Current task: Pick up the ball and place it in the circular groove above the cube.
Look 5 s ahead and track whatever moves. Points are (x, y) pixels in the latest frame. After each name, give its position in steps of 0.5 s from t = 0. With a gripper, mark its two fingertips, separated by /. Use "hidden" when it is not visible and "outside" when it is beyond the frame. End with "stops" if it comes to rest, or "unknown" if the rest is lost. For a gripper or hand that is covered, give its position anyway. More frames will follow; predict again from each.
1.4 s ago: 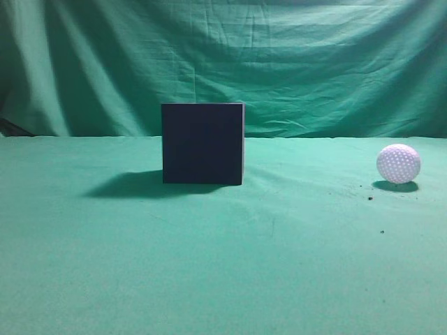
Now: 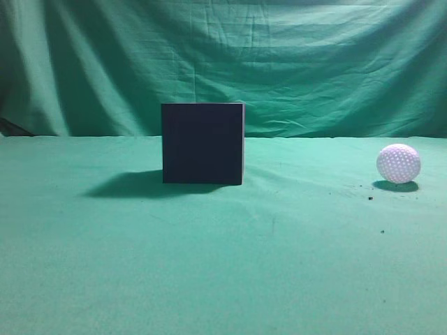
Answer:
white dimpled ball: (399, 163) (399, 163) (399, 163) (399, 163) (399, 163) (399, 163) (333, 133) (264, 102) (206, 79) (207, 95) (207, 102)
robot's right gripper: outside outside outside (403, 119)/(428, 116) (374, 161)/(419, 156) (371, 179)/(413, 176) (342, 111)/(368, 112) (189, 46)/(214, 54) (186, 89)/(209, 91) (179, 88)/(218, 91) (221, 7)/(221, 7)

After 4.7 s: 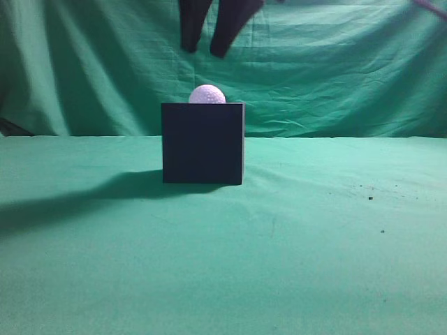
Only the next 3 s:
robot's right gripper: (187, 53)/(210, 57) outside outside outside stops

